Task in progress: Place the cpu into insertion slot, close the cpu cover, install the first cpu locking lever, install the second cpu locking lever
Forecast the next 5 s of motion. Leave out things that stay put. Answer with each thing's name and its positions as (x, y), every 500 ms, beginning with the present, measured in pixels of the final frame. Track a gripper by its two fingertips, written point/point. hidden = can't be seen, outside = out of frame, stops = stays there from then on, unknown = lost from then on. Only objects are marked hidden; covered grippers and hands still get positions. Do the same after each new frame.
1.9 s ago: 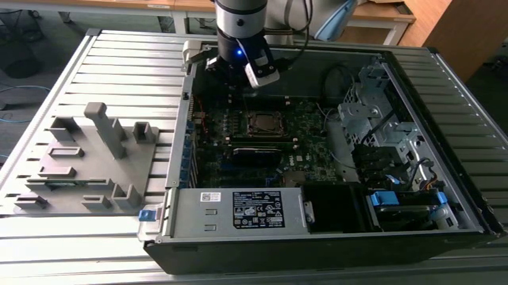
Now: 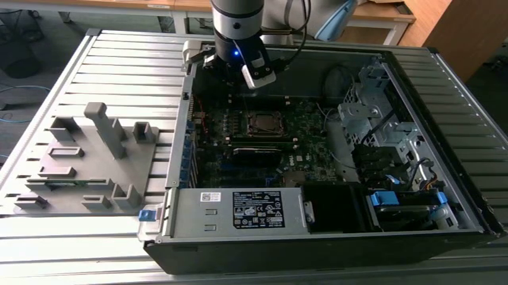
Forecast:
gripper: (239, 93)/(238, 93) (239, 93)/(238, 93) (239, 92)/(238, 92) (239, 90)/(238, 90) (239, 84)/(238, 84) (239, 77)/(238, 77) (239, 71)/(238, 71) stops

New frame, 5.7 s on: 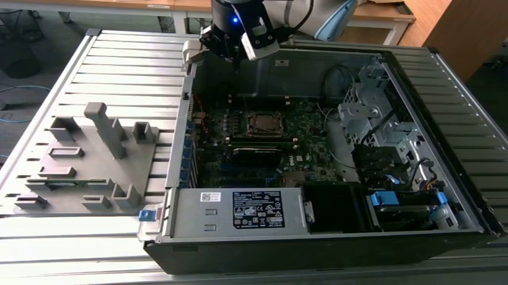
gripper: (237, 71)/(237, 71) (237, 72)/(237, 72) (237, 73)/(237, 73) (236, 74)/(236, 74) (236, 76)/(235, 76) (236, 77)/(235, 77) (235, 79)/(235, 79) (235, 80)/(235, 80) (235, 83)/(235, 83) stops

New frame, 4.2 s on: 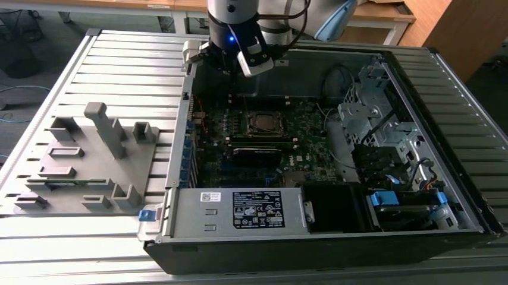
gripper: (235, 83)/(235, 83) (235, 86)/(235, 86) (235, 86)/(235, 86) (235, 85)/(235, 85) (235, 87)/(235, 87) (236, 87)/(235, 87) (236, 89)/(236, 89) (237, 89)/(237, 89) (238, 90)/(237, 90) (238, 91)/(238, 91) (242, 91)/(242, 91)

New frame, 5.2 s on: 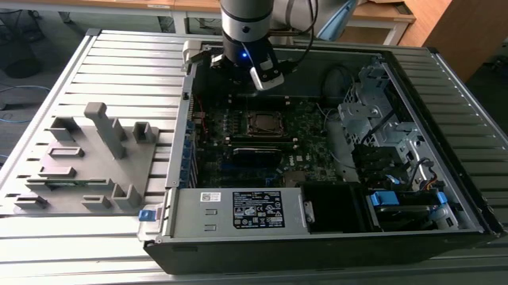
metal cpu locking lever: (248, 103) (258, 105) stops
gripper: (245, 91)/(244, 91) (252, 91)/(252, 91) (254, 91)/(254, 91) (254, 92)/(254, 92) (254, 93)/(254, 93) (258, 94)/(258, 94) (259, 95)/(259, 95) (259, 95)/(259, 95) (259, 97)/(259, 97) stops

